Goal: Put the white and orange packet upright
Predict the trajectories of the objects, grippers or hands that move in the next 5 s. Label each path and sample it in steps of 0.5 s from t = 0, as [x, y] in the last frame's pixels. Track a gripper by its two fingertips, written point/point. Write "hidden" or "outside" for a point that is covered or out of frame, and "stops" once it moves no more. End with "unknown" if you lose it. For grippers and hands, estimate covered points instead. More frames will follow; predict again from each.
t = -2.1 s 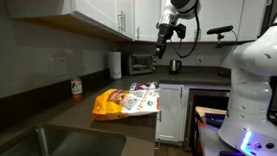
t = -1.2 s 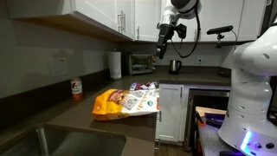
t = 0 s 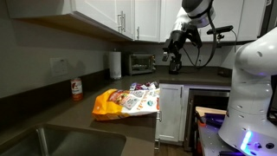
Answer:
white and orange packet: [126, 104] [126, 104] [126, 104] [126, 104] [126, 104] [125, 104] [117, 104] [112, 103] [109, 100] [116, 106] [116, 106]
gripper: [172, 70]/[165, 62] [167, 75]/[159, 68] [169, 79]/[159, 72] [169, 88]/[159, 81] [167, 94]/[158, 87] [158, 94]/[150, 86] [151, 91]/[147, 88] [146, 85]/[146, 85] [143, 79]/[143, 77] [143, 81]/[139, 75] [148, 91]/[141, 85]

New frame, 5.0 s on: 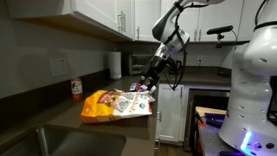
white and orange packet: [116, 106] [116, 106] [115, 106] [114, 106] [116, 105] [117, 103] [124, 97] [129, 96] [142, 98] stops
gripper: [148, 91]/[141, 85] [151, 94]/[144, 91] [153, 100]/[145, 96] [148, 101]/[139, 94] [142, 99]/[137, 96] [138, 87]/[138, 87] [139, 78]/[138, 77] [139, 72]/[138, 72] [137, 66]/[137, 66] [134, 66]/[134, 66] [131, 62]/[131, 62]

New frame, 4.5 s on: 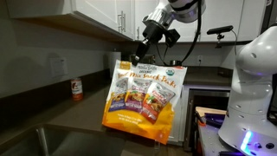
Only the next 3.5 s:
white and orange packet: [142, 100] [142, 99] [141, 98] [141, 97] [140, 96] [138, 94] [136, 96] [135, 97]
gripper: [134, 66]/[134, 66] [131, 62]/[131, 62] [127, 63]/[127, 63] [126, 63]/[125, 63] [125, 62]/[125, 62] [125, 58]/[124, 58] [125, 59]/[124, 60] [140, 63]/[137, 63]

